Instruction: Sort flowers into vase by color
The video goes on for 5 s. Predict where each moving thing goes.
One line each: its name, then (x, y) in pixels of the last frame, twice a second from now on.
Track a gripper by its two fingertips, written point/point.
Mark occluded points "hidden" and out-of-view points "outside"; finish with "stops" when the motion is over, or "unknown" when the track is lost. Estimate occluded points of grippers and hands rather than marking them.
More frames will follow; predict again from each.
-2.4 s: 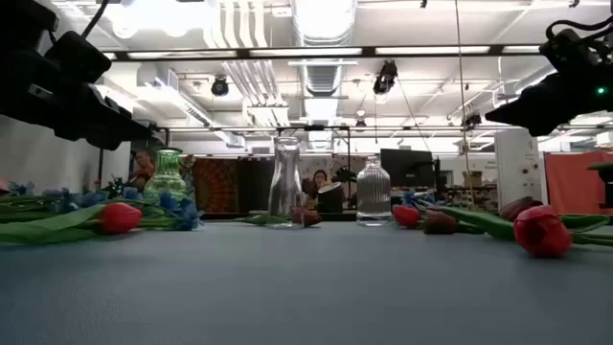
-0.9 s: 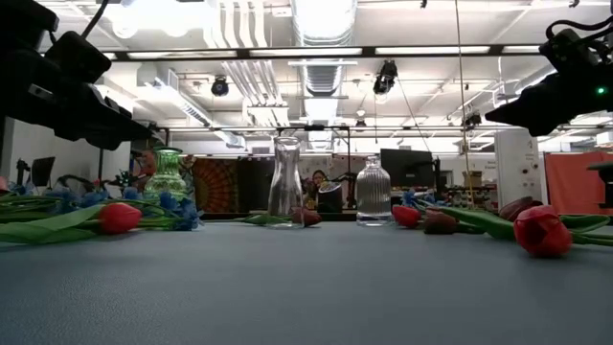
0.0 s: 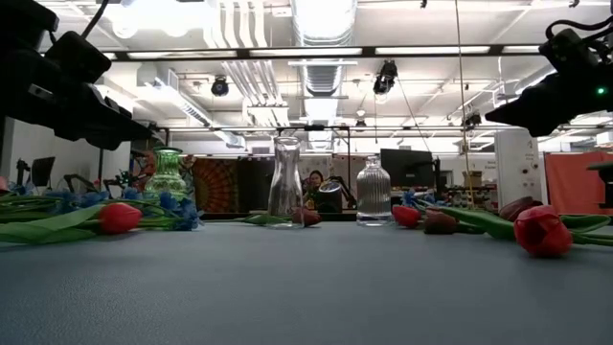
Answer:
robot's left gripper: (148, 136)/(148, 136) (148, 136)/(148, 136) (161, 55)/(161, 55) outside (209, 16)/(209, 16) (161, 23)/(161, 23) outside outside outside outside outside
robot's right gripper: (484, 124)/(492, 115) (486, 127)/(490, 112) (488, 79)/(476, 84) (493, 8)/(477, 35) (479, 60)/(479, 83) (452, 37)/(456, 61) (433, 91)/(446, 111) (449, 167)/(464, 172) (454, 183)/(467, 181) (451, 183)/(469, 182) (471, 213)/(489, 213)

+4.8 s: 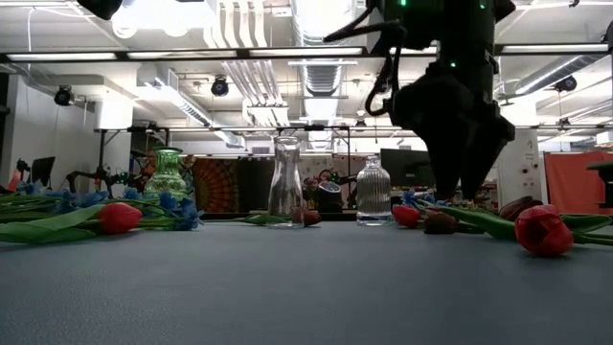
dark maroon tulip: (474, 225) (474, 226) (469, 228) (445, 178) (401, 122) (372, 65) (346, 29) (316, 20) (293, 22) (289, 37) (291, 52)
red tulip: (563, 231) (563, 231) (567, 231) (514, 181) (447, 151) (446, 194) (467, 227) stops
dark maroon tulip: (530, 215) (529, 216) (527, 217) (520, 217) stops
robot's right gripper: (453, 195)/(473, 196) (472, 228)/(487, 228) (475, 236)/(476, 236) (443, 182)/(444, 182) (369, 108)/(370, 108) (361, 54)/(361, 55) outside outside outside (286, 4)/(286, 4) (287, 18)/(288, 18)

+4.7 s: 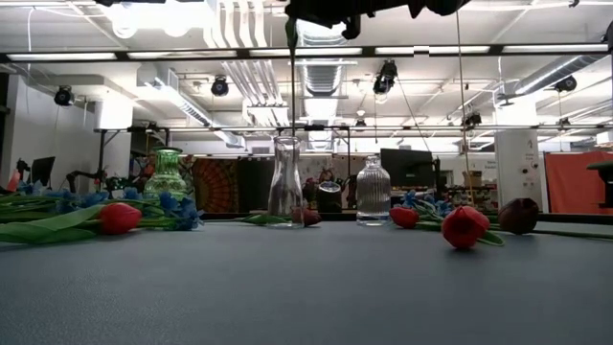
dark maroon tulip: (292, 46) (289, 56) (294, 71) (299, 100) (300, 114) stops
robot's left gripper: outside outside outside outside (167, 1)/(167, 1) (169, 4)/(169, 4) (130, 72)/(130, 72) (66, 159)/(68, 158) (66, 192)/(82, 192) (68, 220)/(82, 225) (75, 225)/(79, 227)
robot's right gripper: (287, 12)/(287, 13) (285, 17)/(290, 21) (283, 25)/(296, 36) (292, 58)/(311, 66) (295, 50)/(313, 58) (295, 21)/(309, 32) (320, 19)/(330, 30) (328, 19)/(336, 30) stops

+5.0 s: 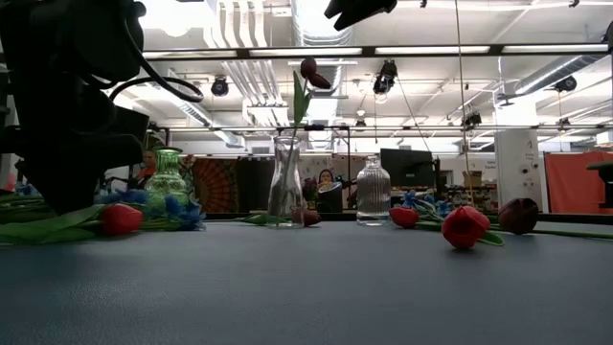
blue flower bunch: (126, 214) (133, 208) (167, 89) (178, 18) (184, 4) (190, 19) (190, 44) (189, 66) (189, 77) (188, 89) (186, 99)
robot's left gripper: (75, 225)/(79, 227) (74, 212)/(74, 212) (158, 94)/(158, 94) (163, 22)/(163, 22) outside (178, 30)/(178, 30) (179, 70)/(179, 70) (182, 88)/(182, 88) (180, 94)/(183, 93) (171, 97)/(178, 95) (145, 91)/(152, 89)
robot's right gripper: (328, 17)/(336, 28) (332, 21)/(339, 31) (335, 23)/(341, 33) (334, 22)/(341, 32) (331, 25)/(338, 35) (332, 30)/(339, 40) (334, 38)/(341, 46) stops

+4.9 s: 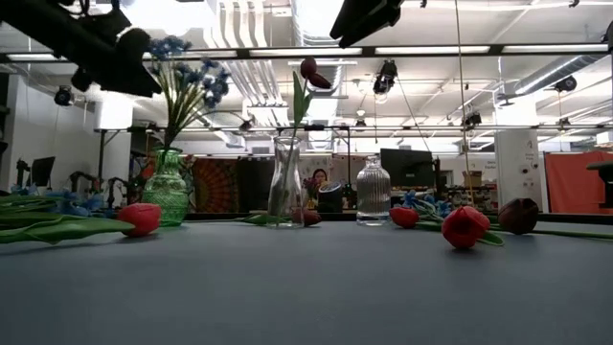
red tulip: (469, 228) (469, 228) (469, 228) (469, 228) (469, 228) (469, 228) (474, 228) (472, 209) (425, 121) (348, 38) (341, 23)
dark maroon tulip: (517, 217) (517, 217) (517, 217) (517, 217) (517, 217) (517, 217) (518, 217) (522, 218) (534, 218) stops
robot's left gripper: (152, 93)/(159, 91) (127, 90)/(137, 86) (125, 41)/(132, 33) (150, 13)/(153, 1) outside outside outside outside outside outside (133, 21)/(121, 0)
robot's right gripper: (335, 37)/(342, 46) (337, 37)/(344, 46) (392, 69)/(401, 76) (460, 128)/(444, 137) (481, 175)/(449, 177) (486, 221)/(458, 215) (486, 230)/(477, 228) (483, 227)/(479, 226) (455, 158)/(455, 158) (344, 24)/(344, 24) (338, 21)/(338, 21)

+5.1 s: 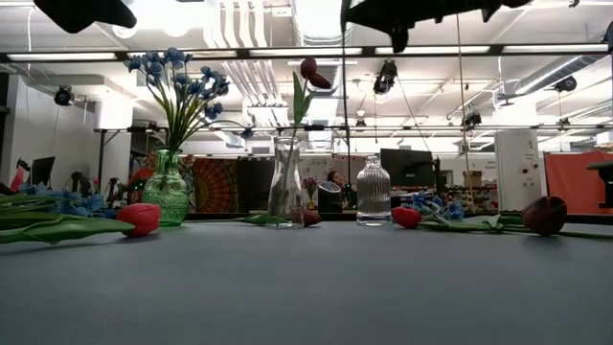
red tulip: (344, 23) (367, 34) (372, 40) (374, 39) (376, 38) (378, 39) (380, 41) (381, 49) (379, 68) (379, 89) (374, 98)
robot's right gripper: (346, 18)/(346, 18) (370, 43)/(370, 43) (371, 50)/(371, 50) (374, 47)/(374, 47) (376, 43)/(376, 43) (377, 50)/(377, 50) (380, 47)/(380, 47) (380, 57)/(380, 57) (377, 61)/(379, 65) (380, 69)/(386, 79) (388, 76)/(398, 89)

